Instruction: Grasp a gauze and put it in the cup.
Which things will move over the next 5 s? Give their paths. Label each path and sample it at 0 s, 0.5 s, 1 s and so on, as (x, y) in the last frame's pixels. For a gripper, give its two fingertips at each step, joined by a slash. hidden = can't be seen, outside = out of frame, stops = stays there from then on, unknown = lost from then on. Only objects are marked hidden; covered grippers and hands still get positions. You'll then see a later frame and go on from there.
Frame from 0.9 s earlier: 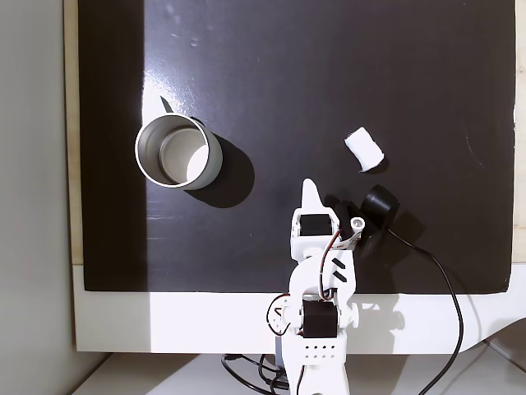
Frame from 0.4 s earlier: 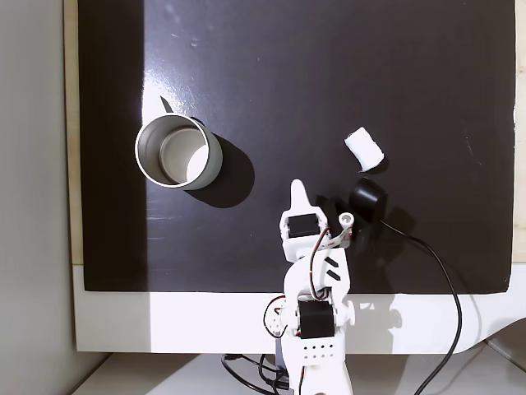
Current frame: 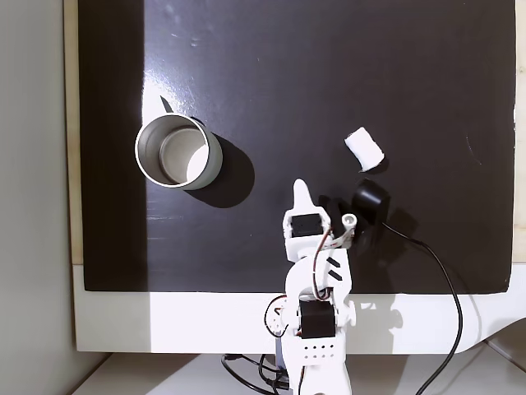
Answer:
white gauze roll: (364, 149) (364, 149) (364, 149) (364, 149) (364, 149) (364, 149) (359, 151) (360, 156) (369, 151) (355, 130) (262, 106)
gripper: (303, 181)/(303, 181) (321, 178)/(321, 178) (352, 162)/(358, 157) (359, 168)/(398, 145) (359, 161)/(395, 138) (354, 158)/(388, 136) (351, 162)/(375, 147) (361, 163)/(366, 160) (369, 162)/(375, 159) (361, 139)/(367, 133) (267, 105)/(269, 97)

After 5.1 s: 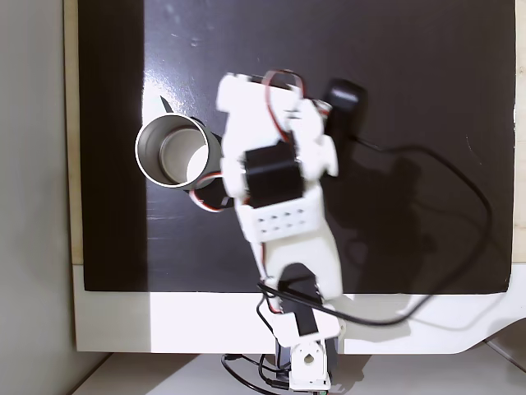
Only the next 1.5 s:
gripper: (251, 101)/(253, 93) (174, 142)/(171, 135) (164, 156)/(161, 149) (174, 155)/(152, 104)

